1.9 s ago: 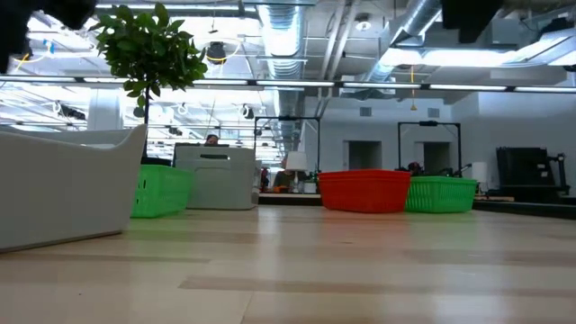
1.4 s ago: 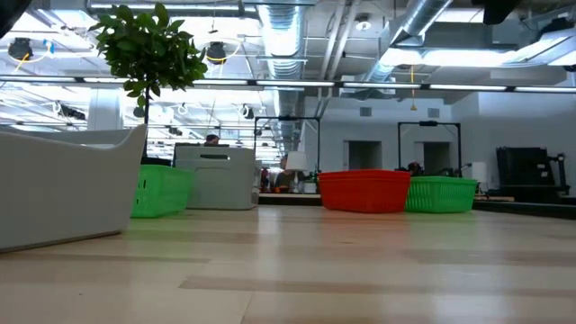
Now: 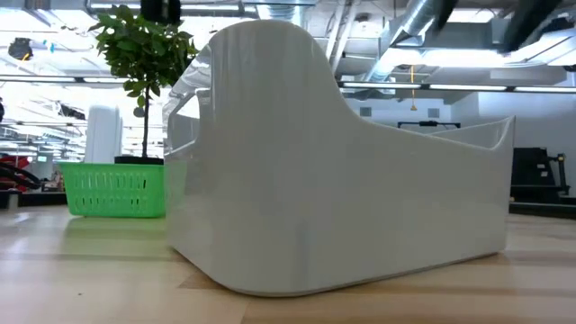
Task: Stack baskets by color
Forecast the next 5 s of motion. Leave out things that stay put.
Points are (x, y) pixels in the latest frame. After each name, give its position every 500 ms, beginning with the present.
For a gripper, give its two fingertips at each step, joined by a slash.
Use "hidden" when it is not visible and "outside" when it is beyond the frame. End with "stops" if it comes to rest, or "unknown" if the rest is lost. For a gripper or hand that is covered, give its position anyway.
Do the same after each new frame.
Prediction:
grey plastic bin with handle slots: (328, 176) (351, 175) (373, 175) (396, 175) (367, 141) (339, 108) (293, 82) (246, 85) (237, 107) (232, 120) (228, 132)
robot's right gripper: (431, 33)/(494, 54) (443, 91)/(507, 102) (388, 143)/(419, 143) (372, 101)/(402, 104) (442, 156)/(490, 157) (454, 204)/(456, 204) (325, 103)/(325, 103) (272, 101)/(273, 101) (256, 131)/(256, 131) (253, 146)/(253, 146) (253, 147)/(255, 147)

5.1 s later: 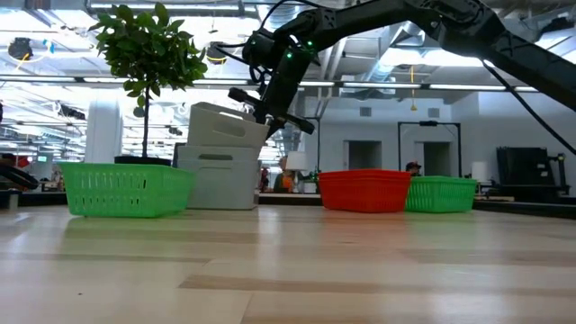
grey plastic bin with handle slots: (227, 135) (224, 144) (222, 150) (223, 153) (227, 150) (231, 148) (234, 148) (234, 152) (233, 155) (224, 158) (224, 158)
stack of grey plastic bins: (219, 178) (219, 178) (221, 178) (222, 178) (225, 178) (228, 178) (231, 178) (232, 178) (232, 178) (223, 177) (223, 177)
green plastic basket: (127, 190) (127, 190) (127, 190) (127, 190) (127, 190) (127, 190) (127, 190) (127, 190) (127, 190) (104, 190) (104, 190)
robot's left gripper: outside outside outside outside outside outside outside outside outside (142, 2)/outside (70, 63)/(81, 46)
robot's right gripper: (253, 147)/(254, 147) (252, 146)/(258, 149) (246, 140)/(260, 146) (257, 146)/(260, 147) (255, 150)/(260, 152) (260, 142)/(261, 142) (262, 145)/(264, 146) (261, 123)/(274, 130) (241, 118)/(249, 124) (237, 97)/(244, 104) (224, 56)/(238, 68)

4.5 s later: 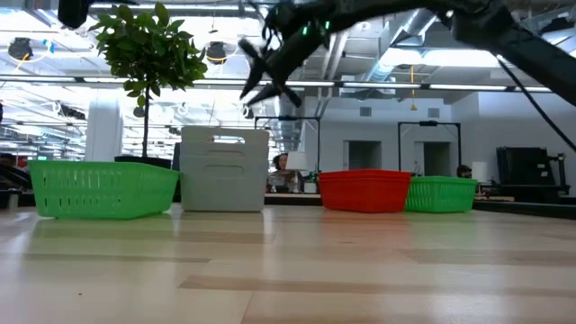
green plastic basket: (104, 190) (104, 190) (104, 190) (103, 190) (101, 186) (198, 129) (291, 116) (377, 117) (414, 128) (418, 145) (422, 162)
robot's left gripper: (142, 2)/outside (70, 63)/(81, 46) (59, 104)/(71, 90) (64, 103)/(76, 89) (65, 103)/(77, 90) (66, 104)/(77, 90) (75, 99)/(85, 85) (110, 71)/(119, 51) (116, 73)/(125, 55) stops
robot's right gripper: (237, 97)/(244, 104) (224, 56)/(238, 68) (149, 131)/(180, 150) (154, 161)/(176, 173) (164, 168)/(166, 168) (198, 85)/(198, 85) (329, 64)/(329, 64) (408, 58)/(408, 58) (409, 94)/(409, 94) (433, 101)/(433, 101) (432, 132)/(432, 132)

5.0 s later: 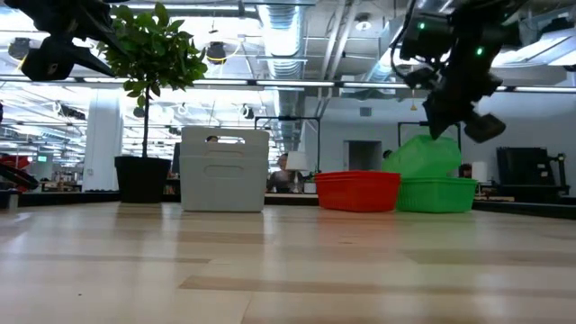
green plastic basket: (422, 162) (423, 168) (424, 169) (425, 174) (427, 182) (428, 189) stops
robot's left gripper: (117, 74)/(128, 57) (117, 74)/(127, 57) (117, 74)/(127, 56) (118, 74)/(127, 57) (117, 74)/(126, 56) (135, 40)/(140, 19) outside outside outside (128, 35)/(107, 13) (139, 52)/(122, 32)
robot's right gripper: (432, 132)/(432, 132) (424, 144)/(431, 150) (402, 126)/(418, 141) (404, 151)/(419, 159) (385, 127)/(399, 136) (343, 90)/(353, 103) outside outside (481, 8)/(466, 27) (481, 21)/(464, 40) (480, 38)/(463, 55)

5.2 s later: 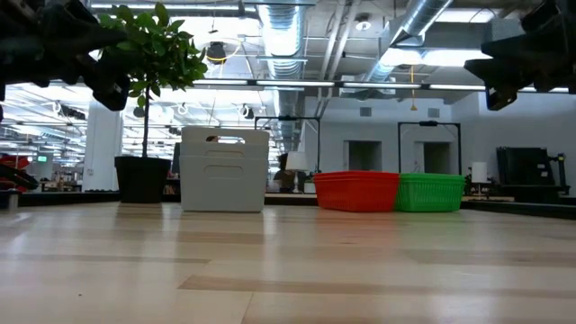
robot's left gripper: (141, 53)/(124, 35) (141, 62)/(126, 43) (143, 59)/(128, 42) (145, 64)/(130, 47) stops
robot's right gripper: (480, 48)/(462, 64) (479, 51)/(462, 67) (462, 49)/(452, 63) (455, 70)/(448, 83) stops

